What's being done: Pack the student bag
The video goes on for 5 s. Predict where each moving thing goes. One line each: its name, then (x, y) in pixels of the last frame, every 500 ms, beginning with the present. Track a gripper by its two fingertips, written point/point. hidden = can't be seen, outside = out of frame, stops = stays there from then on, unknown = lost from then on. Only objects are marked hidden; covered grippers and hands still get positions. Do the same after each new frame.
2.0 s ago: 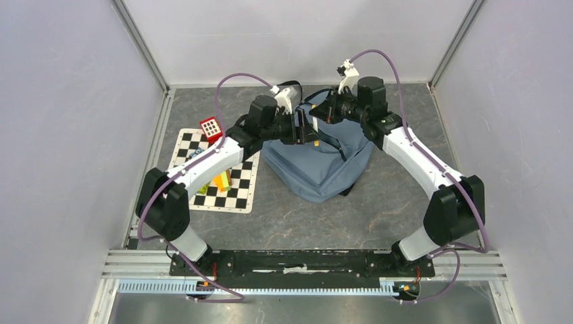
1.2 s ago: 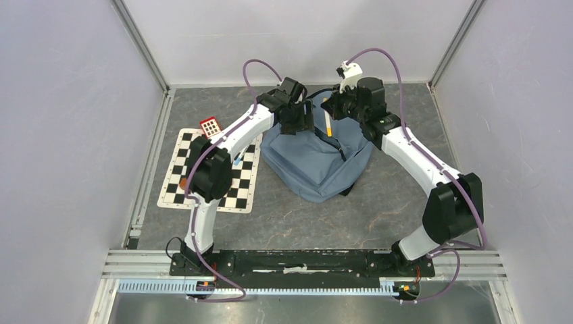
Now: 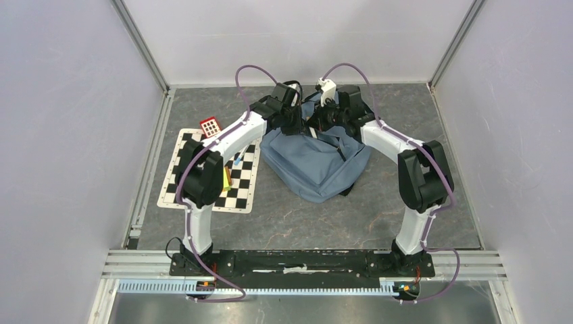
white marker with blue cap: (241, 155) (241, 155) (241, 155) (241, 155) (241, 155) (241, 155) (248, 148) (270, 127) (290, 116) (307, 119) (320, 114)
robot's left gripper: (305, 133)/(305, 133) (305, 132)/(305, 132) (286, 127)/(307, 126) (230, 145)/(253, 145) (232, 163)/(240, 164) (236, 161)/(239, 161) (239, 161)/(239, 161) (255, 135)/(255, 135) (300, 130)/(300, 130) (302, 132)/(313, 131) (295, 126)/(315, 120)
robot's right gripper: (308, 122)/(308, 122) (308, 133)/(313, 131) (313, 120)/(323, 115) (319, 112)/(331, 106) (319, 113)/(331, 108) (320, 114)/(332, 109) (320, 115)/(332, 110) (319, 110)/(331, 106) (299, 105)/(308, 103) (303, 105)/(303, 105) (319, 95)/(319, 95)

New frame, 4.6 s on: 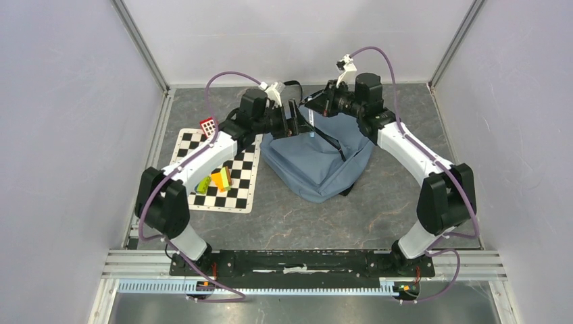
white marker with blue cap: (312, 120) (323, 112) (320, 118) (318, 124) (314, 136) hidden hidden hidden hidden hidden hidden
robot's left gripper: (298, 132)/(313, 129) (293, 130)/(314, 124) (290, 132)/(311, 127) (302, 133)/(303, 132) (304, 133)/(304, 133) (294, 129)/(311, 126) (304, 127)/(324, 128) (312, 156)/(329, 163) (318, 161)/(324, 165) (317, 168)/(319, 169) (318, 169)/(320, 170)
robot's right gripper: (308, 104)/(308, 104) (320, 96)/(320, 96) (317, 103)/(317, 103) (315, 108)/(315, 108) (309, 128)/(309, 128) (306, 133)/(317, 126) (330, 133)/(344, 127) (337, 158)/(344, 156) (340, 159)/(340, 159) (334, 145)/(334, 145) (322, 138)/(322, 138)

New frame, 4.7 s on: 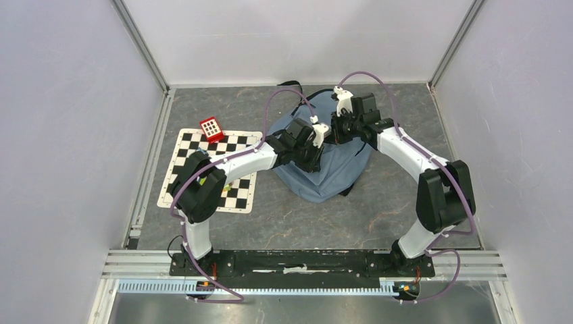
robot's left gripper: (317, 168)/(320, 170) (318, 168)/(320, 170) (305, 154)/(316, 159) (301, 141)/(315, 143) (312, 135)/(324, 136) (319, 139)/(327, 141) (320, 142)/(323, 142) (321, 143)/(321, 143) (317, 142)/(321, 142) (321, 140)/(328, 141) (322, 143)/(327, 145)
robot's right gripper: (326, 138)/(326, 138) (316, 134)/(316, 134) (313, 125)/(313, 125) (317, 134)/(325, 132) (340, 130)/(356, 128) (339, 134)/(355, 129) (335, 135)/(350, 132) (325, 144)/(338, 147) (329, 147)/(336, 149) stops

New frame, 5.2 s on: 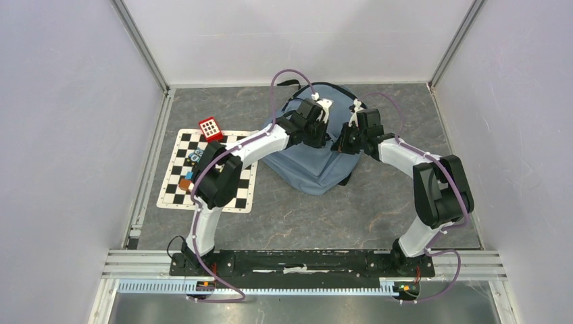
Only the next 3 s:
robot's left gripper: (323, 143)/(324, 144) (317, 134)/(317, 134) (294, 124)/(294, 124) (279, 118)/(279, 118) (267, 122)/(283, 123) (237, 112)/(261, 109) (198, 124)/(224, 116)
robot's right gripper: (333, 148)/(333, 148) (335, 148)/(335, 148) (338, 147)/(338, 147) (341, 144)/(341, 144) (341, 140)/(347, 139) (377, 108)/(402, 105) (394, 143)/(422, 143)

